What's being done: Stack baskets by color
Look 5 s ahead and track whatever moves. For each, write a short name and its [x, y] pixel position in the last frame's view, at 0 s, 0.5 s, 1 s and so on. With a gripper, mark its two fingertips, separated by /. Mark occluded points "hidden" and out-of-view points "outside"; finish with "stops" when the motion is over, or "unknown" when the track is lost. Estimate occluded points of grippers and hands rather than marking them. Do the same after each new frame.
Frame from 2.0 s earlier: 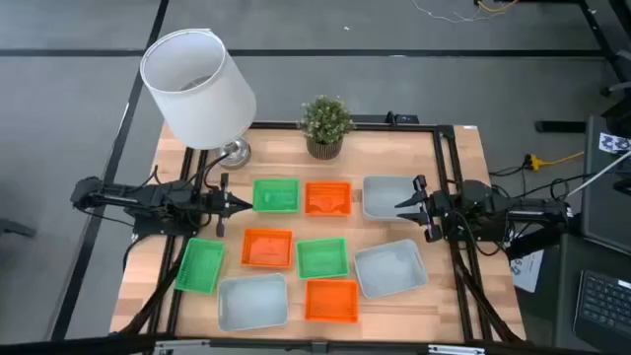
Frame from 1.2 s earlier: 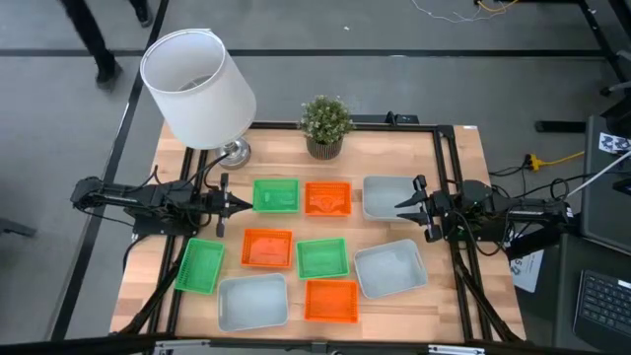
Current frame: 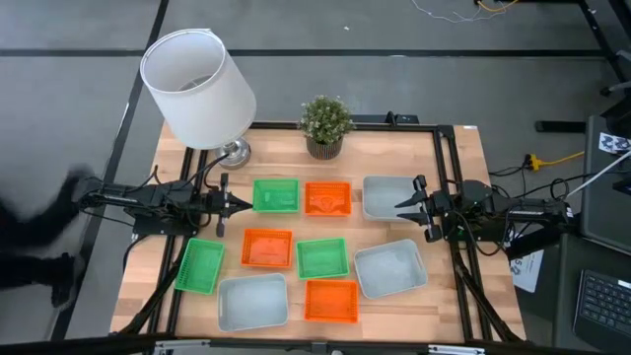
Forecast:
robot's left gripper: [253, 206]/[253, 206] [253, 204]/[253, 204] [252, 202]/[252, 202] [245, 192]/[245, 192] [245, 183]/[245, 183] stops
robot's right gripper: [398, 215]/[396, 207] [398, 215]/[396, 207] [402, 209]/[400, 201] [407, 206]/[405, 198] [413, 178]/[415, 170] [422, 158]/[425, 151] [389, 160]/[393, 153] [382, 221]/[380, 215] [385, 239]/[384, 232] [384, 246]/[383, 239] [382, 239]/[381, 233]

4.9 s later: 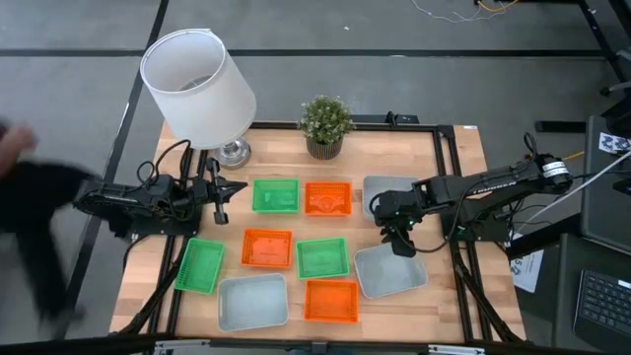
gray basket: [390, 268] [390, 268] [390, 268] [389, 268] [393, 260] [408, 216] [412, 188] [407, 176] [405, 175] [403, 182] [402, 189]
robot's right gripper: [382, 242]/[381, 235] [383, 245]/[382, 238] [382, 249]/[382, 243] [383, 254]/[383, 251] [391, 246]/[391, 246] [398, 190]/[398, 190] [420, 153]/[420, 153] [399, 167]/[399, 167] [401, 157]/[401, 157] [400, 174]/[400, 174] [398, 175]/[398, 174]

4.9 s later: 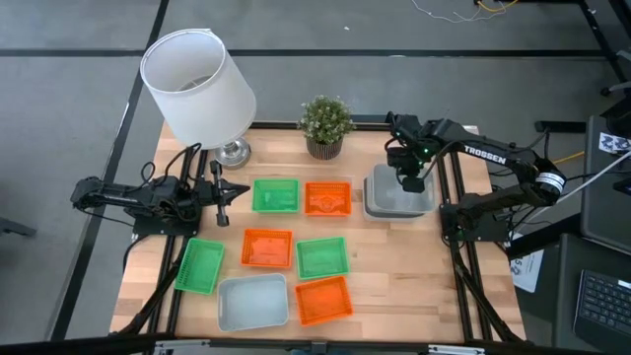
gray basket: [402, 188] [402, 191] [402, 193] [401, 194] [400, 194] [399, 193] [398, 193] [402, 194] [405, 196] [403, 201] [401, 202]
robot's right gripper: [398, 174]/[398, 174] [397, 177]/[397, 176] [397, 181]/[397, 179] [397, 181]/[397, 179] [398, 181]/[398, 178] [401, 178]/[401, 174] [401, 176]/[401, 176] [409, 171]/[409, 171] [410, 178]/[410, 178] [407, 184]/[407, 181] [395, 175]/[395, 172]

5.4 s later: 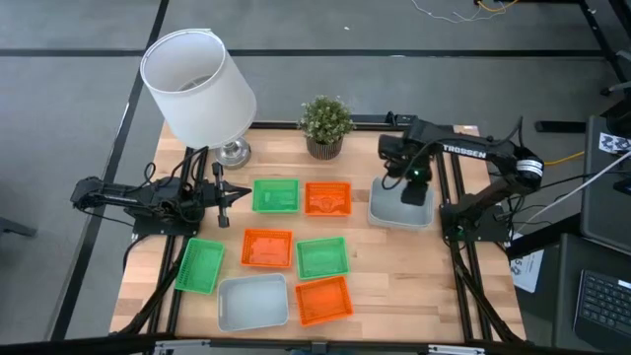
orange basket: [267, 248] [267, 248] [267, 248] [267, 248] [267, 248] [267, 248] [267, 248] [267, 248] [267, 248] [271, 242] [280, 229]
robot's left gripper: [251, 190]/[251, 190] [251, 190]/[251, 190] [251, 190]/[251, 190] [251, 190]/[251, 190] [251, 190]/[251, 190] [253, 203]/[252, 206] [270, 228]/[269, 231] [277, 228]/[277, 232] [281, 228]/[281, 235] [280, 234]/[279, 238] [293, 208]/[293, 208]
robot's right gripper: [419, 196]/[420, 193] [437, 203]/[438, 200] [436, 201]/[437, 198] [431, 196]/[433, 194] [426, 196]/[428, 194] [397, 195]/[398, 192] stops

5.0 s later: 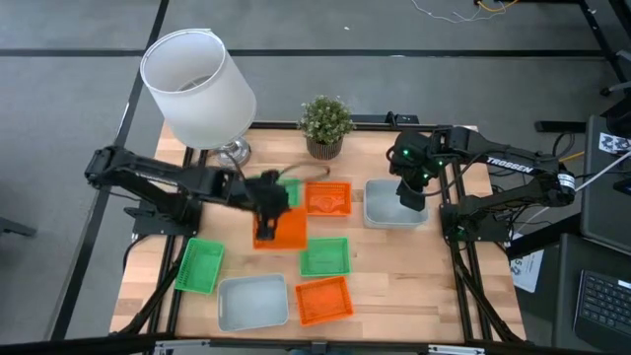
orange basket: [280, 229] [320, 189] [330, 191] [330, 193] [329, 195] [329, 199] stops
robot's left gripper: [293, 208]/[293, 208] [331, 174]/[331, 174] [340, 179]/[340, 179] [336, 179]/[336, 179] [337, 182]/[337, 182] [337, 182]/[337, 185] [338, 185]/[338, 188] [337, 163]/[337, 166] [334, 168]/[334, 170] stops
robot's right gripper: [398, 195]/[398, 192] [418, 203]/[418, 200] stops

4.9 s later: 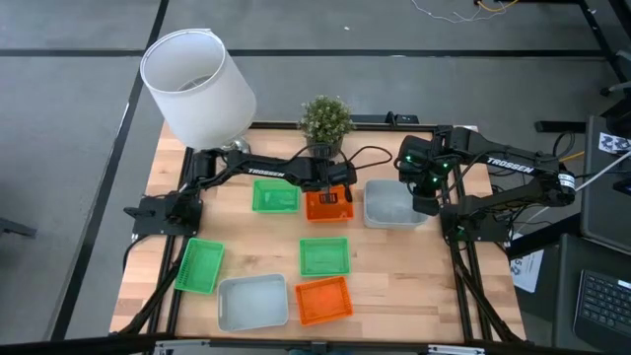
green basket: [200, 265] [200, 265] [200, 265] [200, 265] [200, 265] [200, 265] [200, 265] [200, 265] [200, 265] [218, 244] [253, 201]
robot's left gripper: [332, 169]/[332, 171] [320, 163]/[321, 165] [270, 177]/[271, 179] [235, 221]/[237, 224] [216, 245]/[218, 246] [215, 251]/[220, 254] [212, 250]/[220, 253] [213, 251]/[220, 253] [218, 258]/[224, 259] [230, 250]/[230, 250] [278, 202]/[278, 202]
robot's right gripper: [414, 202]/[414, 199] [414, 201]/[414, 199] [412, 200]/[413, 197] [410, 199]/[410, 196] [407, 198]/[408, 195] [405, 197]/[405, 194] [402, 196]/[402, 193] stops

